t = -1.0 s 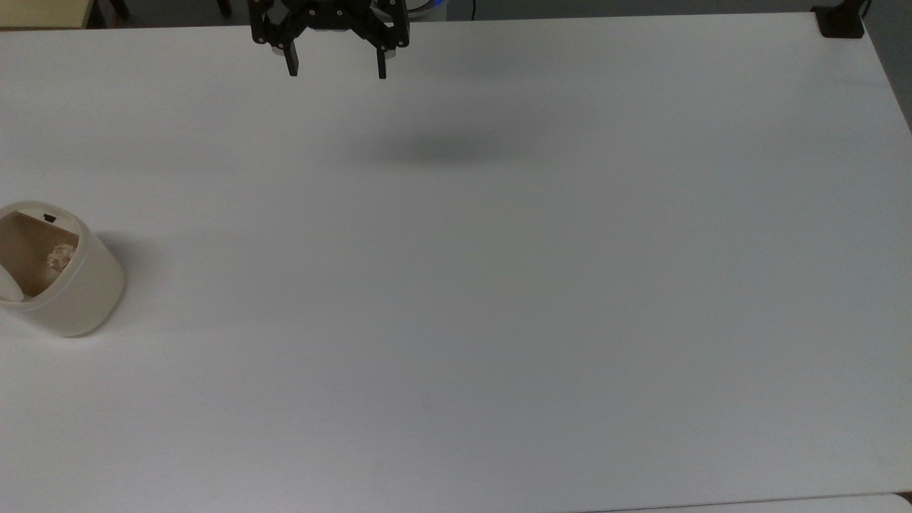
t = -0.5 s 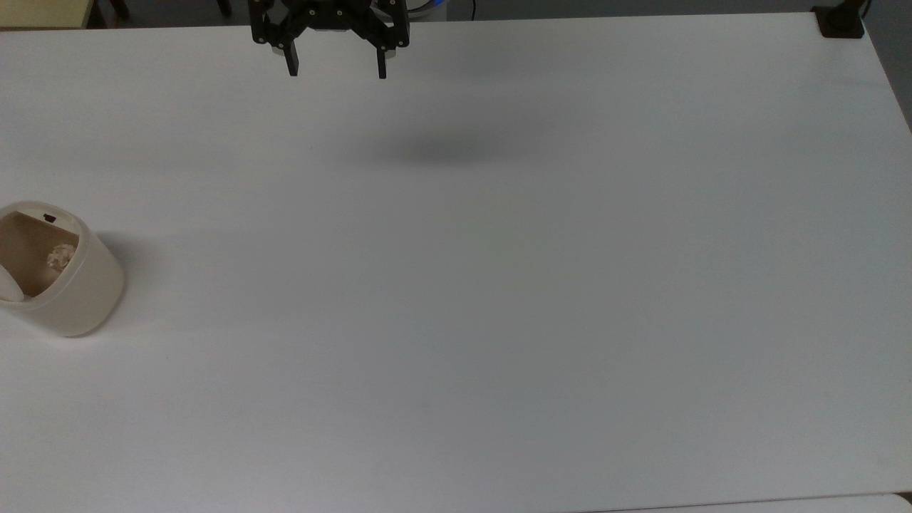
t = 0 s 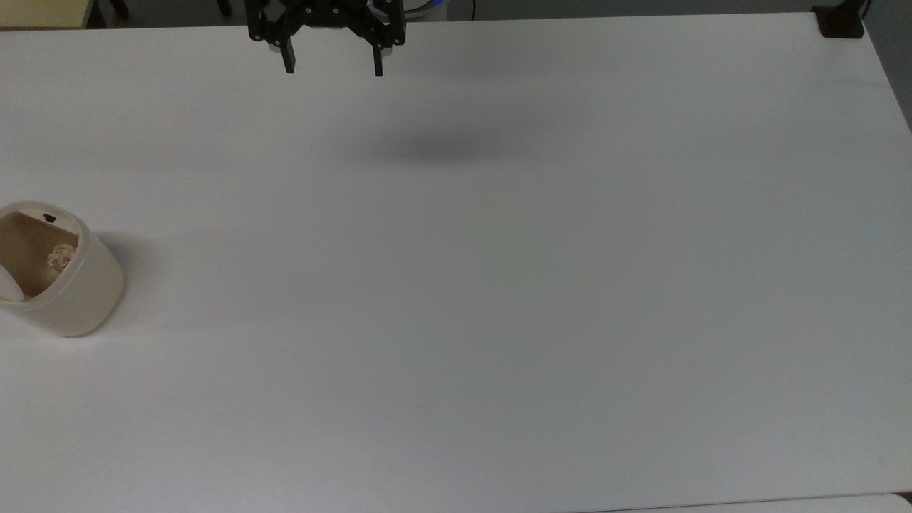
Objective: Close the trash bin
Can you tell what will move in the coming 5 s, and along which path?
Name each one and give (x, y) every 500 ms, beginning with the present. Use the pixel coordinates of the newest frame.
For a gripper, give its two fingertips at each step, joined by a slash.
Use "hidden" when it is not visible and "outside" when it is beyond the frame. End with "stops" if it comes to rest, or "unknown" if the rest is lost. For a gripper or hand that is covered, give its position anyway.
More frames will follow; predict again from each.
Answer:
white trash bin lid: (6, 282) (6, 282) (6, 282) (6, 282) (6, 282) (6, 282) (6, 274) (6, 256) (17, 252) (26, 252) (28, 250)
gripper: (294, 67)/(375, 71) (201, 69)/(286, 81) (82, 151)/(121, 168) outside outside outside outside outside (11, 222)/(12, 223) (31, 225)/(31, 225) (36, 225)/(37, 226)

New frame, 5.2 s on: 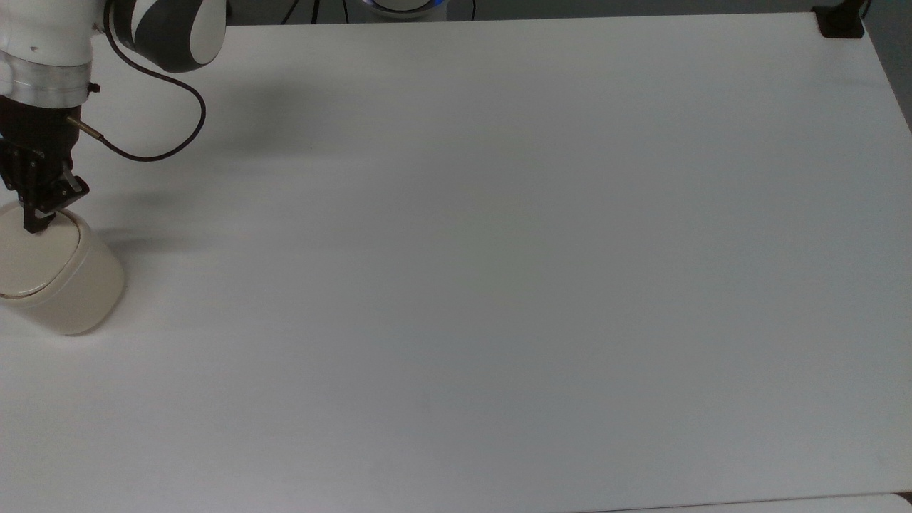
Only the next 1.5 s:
gripper: (36, 225)/(36, 225) (91, 172)/(92, 173) (300, 90)/(308, 93) (326, 68)/(403, 84)

